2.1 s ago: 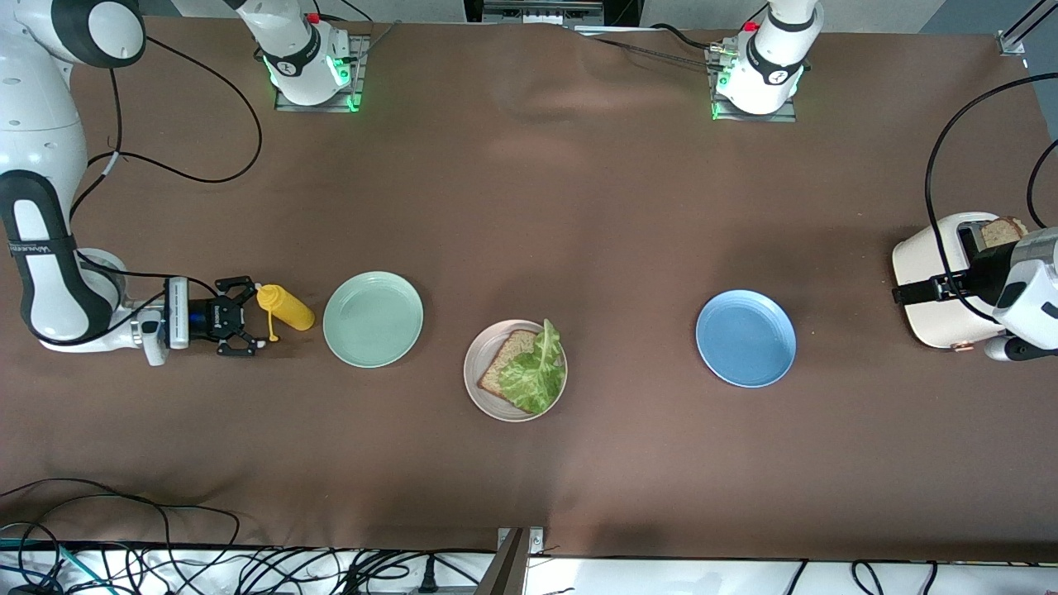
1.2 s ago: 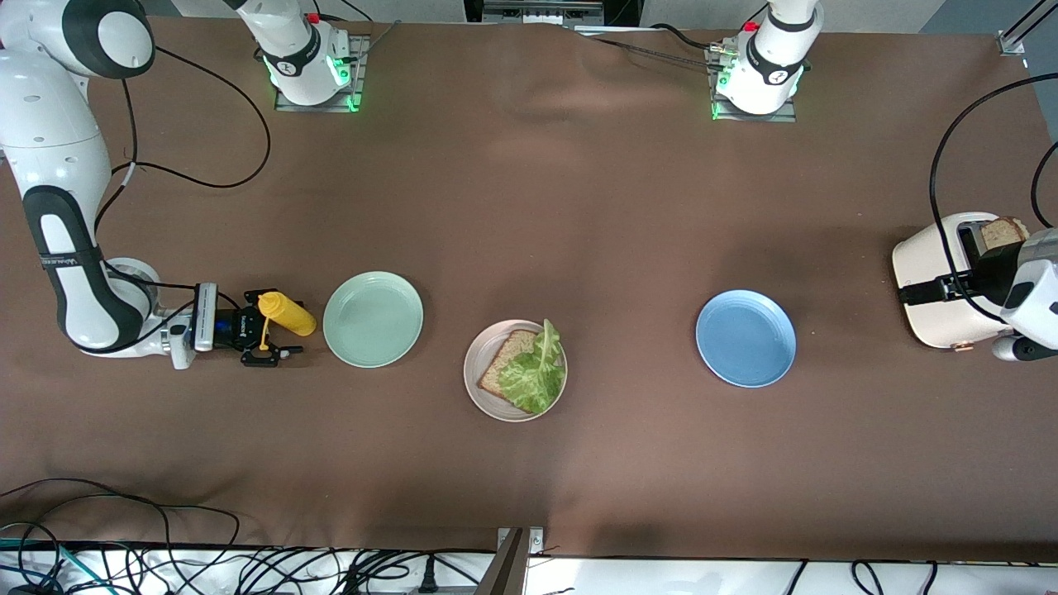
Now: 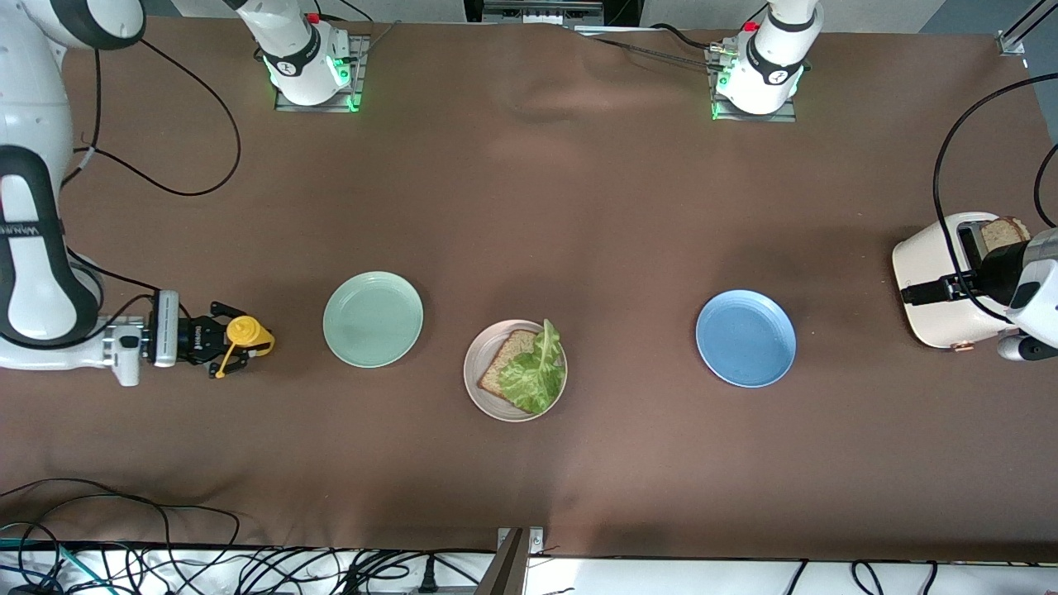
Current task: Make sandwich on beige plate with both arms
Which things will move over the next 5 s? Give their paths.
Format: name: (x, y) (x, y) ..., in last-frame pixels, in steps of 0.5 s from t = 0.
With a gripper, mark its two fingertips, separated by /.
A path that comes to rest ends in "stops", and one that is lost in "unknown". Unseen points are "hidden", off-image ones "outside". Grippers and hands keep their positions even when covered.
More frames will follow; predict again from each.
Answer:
yellow mustard bottle: (250, 334) (269, 350) (328, 341) (387, 333) (447, 324) (444, 340) (440, 357) (473, 341) (497, 336) (484, 361) (471, 384)
robot's right gripper: (272, 345)/(272, 333) (274, 356)/(277, 342) (345, 347)/(350, 335) (411, 320)/(414, 310) (419, 333)/(420, 324) (417, 345)/(418, 335) (409, 369)/(410, 360) (445, 352)/(446, 343) (470, 346)/(469, 338) (453, 384)/(453, 376) (446, 401)/(445, 393)

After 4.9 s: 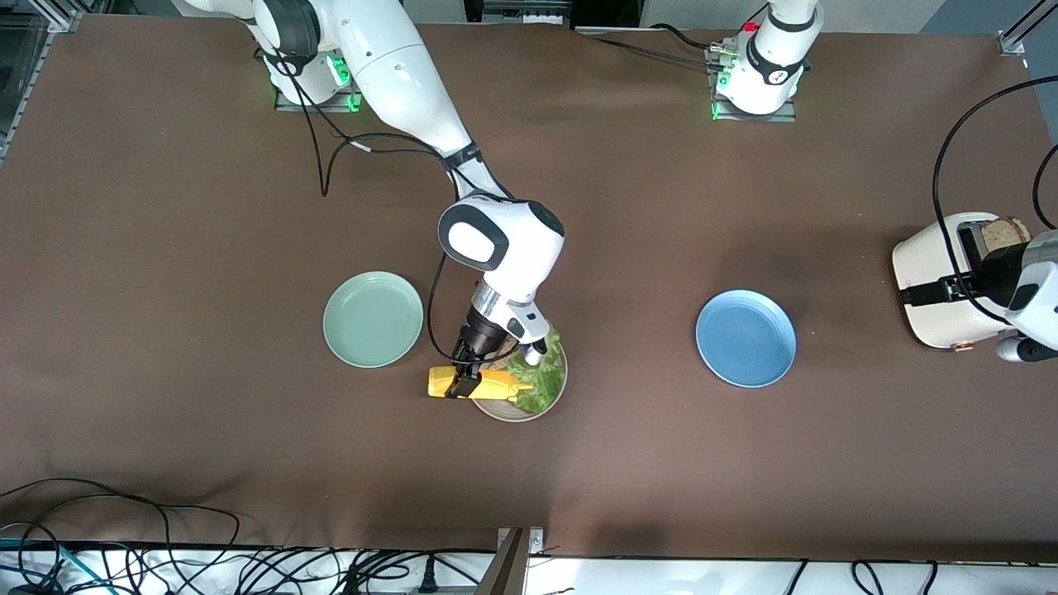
yellow mustard bottle: (476, 383) (454, 386) (432, 388) (410, 390) (385, 366) (335, 343) (289, 307) (280, 292) (276, 280) (273, 279) (271, 288)
robot's left gripper: (905, 296)/(960, 284) (905, 296)/(960, 284) (905, 296)/(960, 284) (906, 296)/(962, 284) (923, 293)/(980, 281) (992, 262)/(1051, 252) (1044, 235)/outside (1013, 240)/outside (993, 241)/(1033, 233) (1004, 239)/(1013, 237) (1028, 229)/(1037, 228)
robot's right gripper: (448, 400)/(448, 392) (424, 409)/(422, 401) (431, 405)/(429, 398) (386, 408)/(387, 398) (357, 380)/(362, 368) (319, 355)/(323, 343) (300, 322)/(301, 310) (298, 296)/(296, 285) (301, 282)/(299, 272) (298, 289)/(296, 279) (295, 301)/(294, 291)

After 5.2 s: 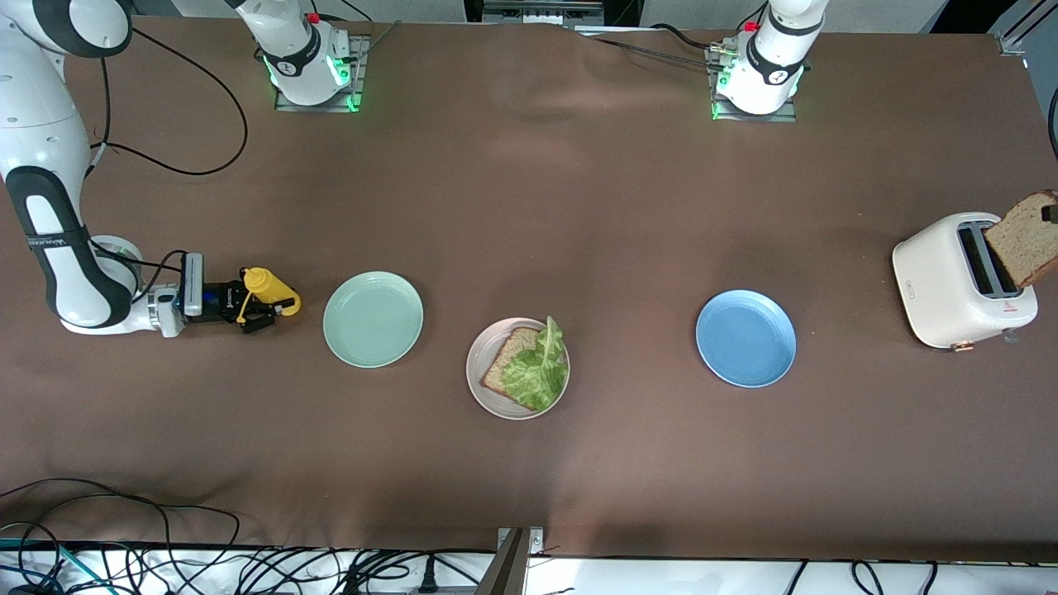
slice of toasted bread: (1028, 238) (944, 252) (860, 266) (751, 320) (639, 378) (566, 381) (526, 367) (516, 370) (514, 372) (519, 371) (524, 369)
robot's left gripper: (1044, 215)/(1051, 214) (1010, 216)/(1017, 215) (875, 237)/(879, 235) (744, 302)/(748, 300) (632, 363)/(635, 359) (545, 349)/(548, 346) (512, 342)/(516, 339) (508, 349)/(511, 346) (505, 349)/(508, 346) (512, 359)/(523, 350) (535, 362)/(550, 348)
robot's right gripper: (295, 301)/(294, 291) (292, 311)/(291, 288) (271, 329)/(271, 291) (212, 332)/(212, 292) (157, 335)/(162, 285) (115, 324)/(139, 270) (93, 301)/(141, 256) (90, 265)/(154, 240) (93, 252)/(160, 239) (109, 245)/(175, 233) (115, 243)/(180, 231)

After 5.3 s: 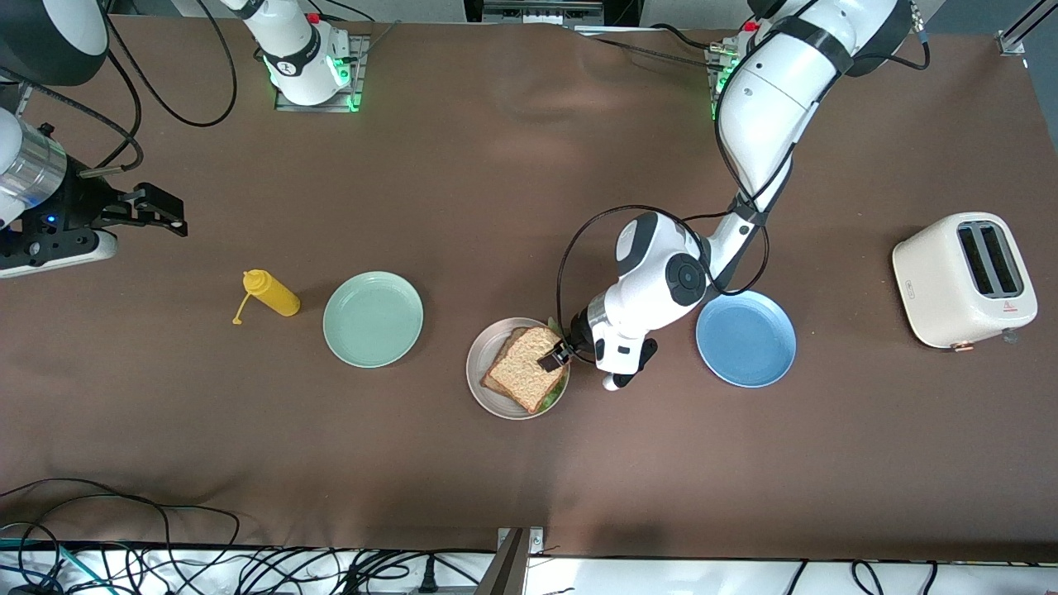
robot's left gripper: (538, 363)/(560, 343) (544, 351)/(576, 327) (588, 348)/(622, 321) (684, 332)/(726, 305) (801, 314)/(854, 290) (884, 295)/(944, 279) (887, 294)/(947, 279) (912, 292)/(972, 277) (910, 282)/(970, 265) (911, 261)/(973, 247) (904, 256)/(965, 243)

